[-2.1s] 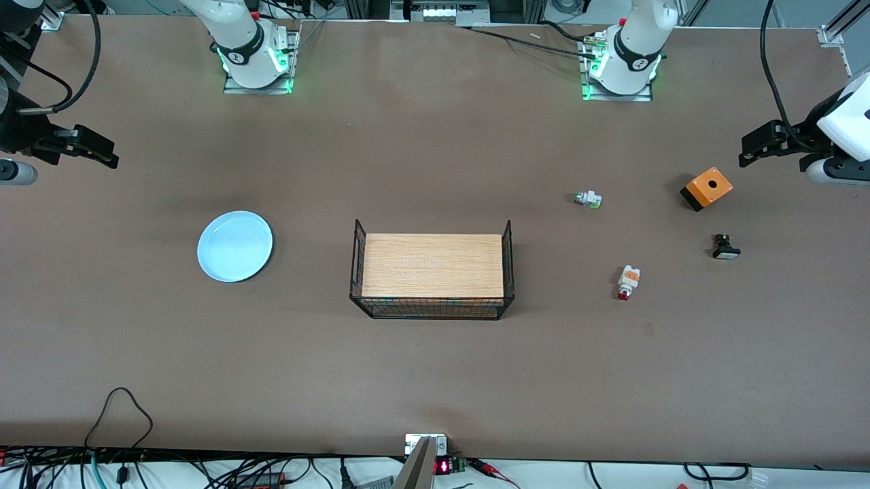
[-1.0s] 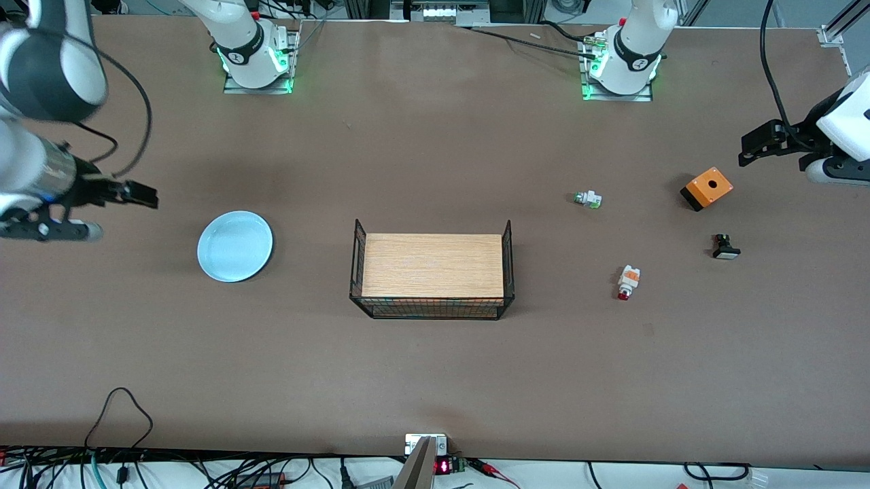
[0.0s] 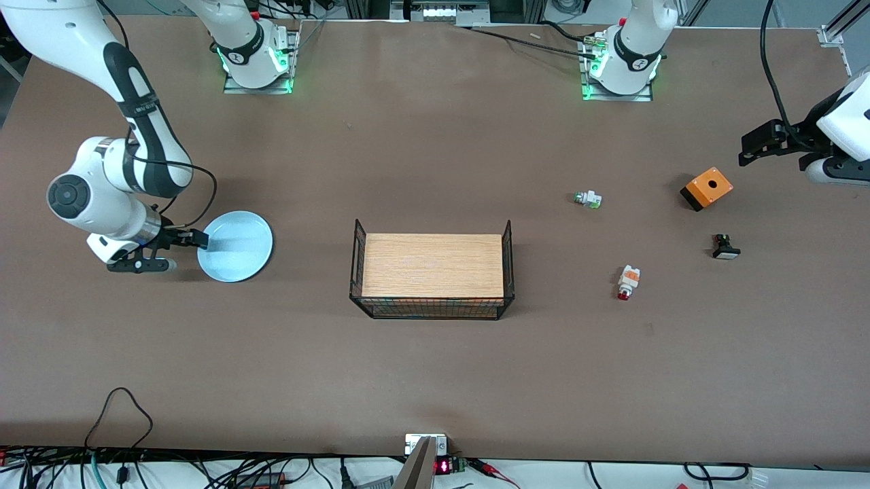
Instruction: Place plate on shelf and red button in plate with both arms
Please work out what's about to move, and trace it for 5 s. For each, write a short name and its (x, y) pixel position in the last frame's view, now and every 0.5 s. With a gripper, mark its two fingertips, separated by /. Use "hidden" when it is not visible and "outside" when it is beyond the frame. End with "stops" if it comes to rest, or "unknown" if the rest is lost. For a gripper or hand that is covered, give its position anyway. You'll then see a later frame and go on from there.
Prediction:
light blue plate: (235, 246) (233, 244) (231, 241) (237, 231) (247, 217) (322, 212) (387, 215) (419, 234) (423, 253) stops
robot's left gripper: (743, 161)/(799, 165) (743, 161)/(799, 165) (743, 161)/(799, 165) (743, 161)/(799, 165) (743, 161)/(799, 165) (743, 161)/(799, 165) (743, 161)/(799, 165) (743, 161)/(799, 165) (742, 161)/(799, 165) (733, 163)/(787, 167) (697, 219)/(743, 223)
robot's right gripper: (167, 246)/(202, 246) (191, 245)/(203, 245) (193, 242)/(195, 242) (174, 219)/(175, 219) (199, 199)/(200, 199) (284, 170)/(285, 171) (364, 178)/(365, 179) (390, 200)/(391, 201) (394, 220)/(394, 221) (394, 225)/(399, 231) (358, 200)/(384, 227)

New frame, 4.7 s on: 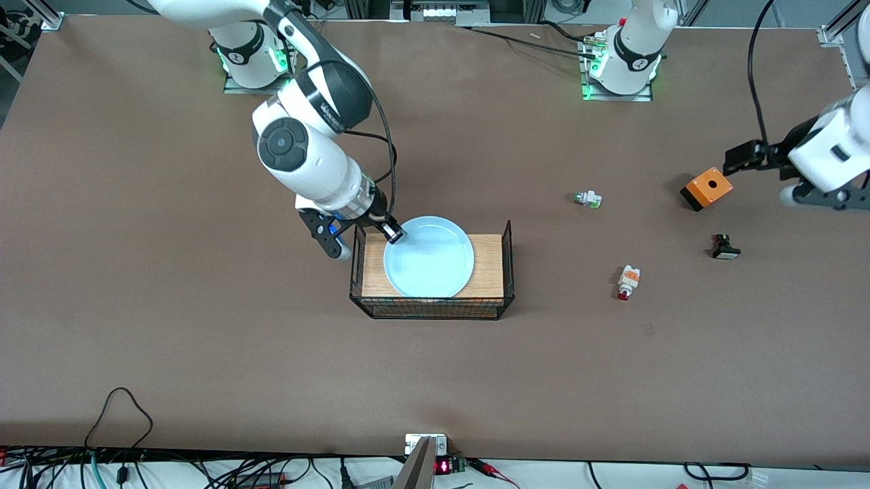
red button with white body: (628, 283) (628, 283) (628, 283) (628, 283) (621, 277) (588, 251) (555, 224) (484, 243) (438, 256) stops
robot's left gripper: (726, 172)/(778, 176) (678, 241)/(721, 246) (624, 275)/(662, 287) (613, 273)/(647, 286) (621, 279)/(637, 285) (632, 261)/(649, 267) (553, 214)/(573, 217) (435, 233)/(454, 232) (424, 254)/(441, 252) (424, 255)/(465, 249) (513, 193)/(564, 192)
robot's right gripper: (390, 222)/(401, 235) (329, 195)/(360, 221) (198, 206)/(241, 221) (82, 194)/(133, 196) (75, 181)/(126, 181) (71, 163)/(123, 165) (72, 165)/(124, 164) (72, 164)/(124, 164) (78, 152)/(129, 152) stops

